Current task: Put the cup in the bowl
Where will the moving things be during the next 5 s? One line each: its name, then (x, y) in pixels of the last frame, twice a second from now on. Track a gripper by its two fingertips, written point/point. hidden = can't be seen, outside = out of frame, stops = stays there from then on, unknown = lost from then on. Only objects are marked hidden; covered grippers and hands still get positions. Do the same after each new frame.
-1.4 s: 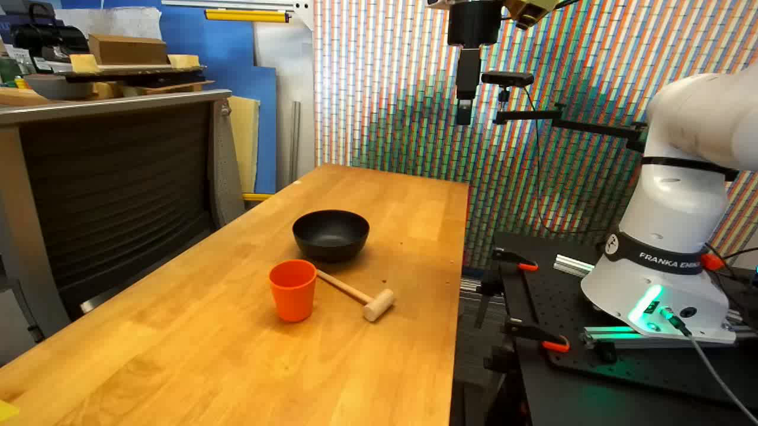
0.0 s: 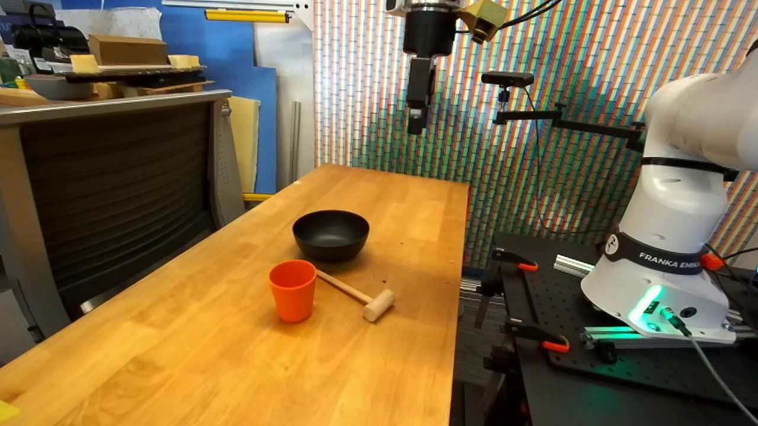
orange cup: (294, 290) (294, 290) (294, 290) (294, 290) (294, 289) (295, 289) (297, 290) (297, 290) (297, 291) (296, 289) (296, 273)
gripper: (421, 127)/(416, 134) (352, 165)/(344, 179) (316, 223)/(302, 246) (305, 250)/(289, 276) (303, 260)/(285, 286) (301, 259)/(283, 286) (298, 260)/(280, 288) (299, 244)/(280, 271) (304, 257)/(287, 286) (308, 275)/(294, 301) (308, 264)/(293, 289)

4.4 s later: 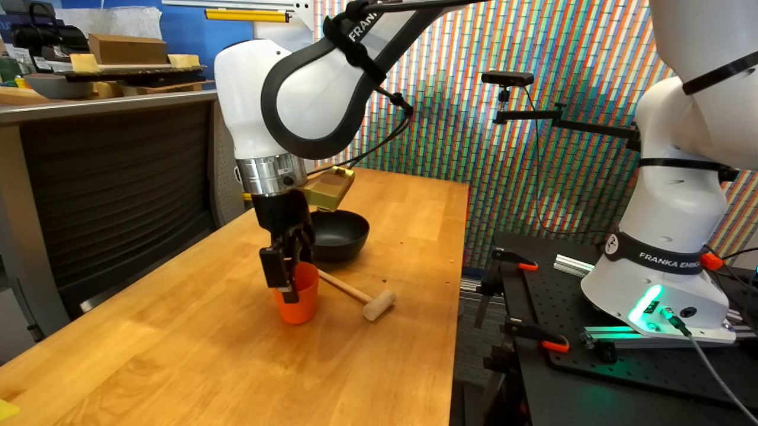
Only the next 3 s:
orange cup: (296, 292) (296, 276) (311, 213) (332, 194) (327, 220) (325, 228) (327, 228)
gripper: (308, 272)/(293, 301) (308, 272)/(294, 297) (321, 195)/(303, 213) (348, 177)/(328, 192) (340, 216)/(317, 229) (341, 216)/(313, 228) (346, 177)/(320, 186)

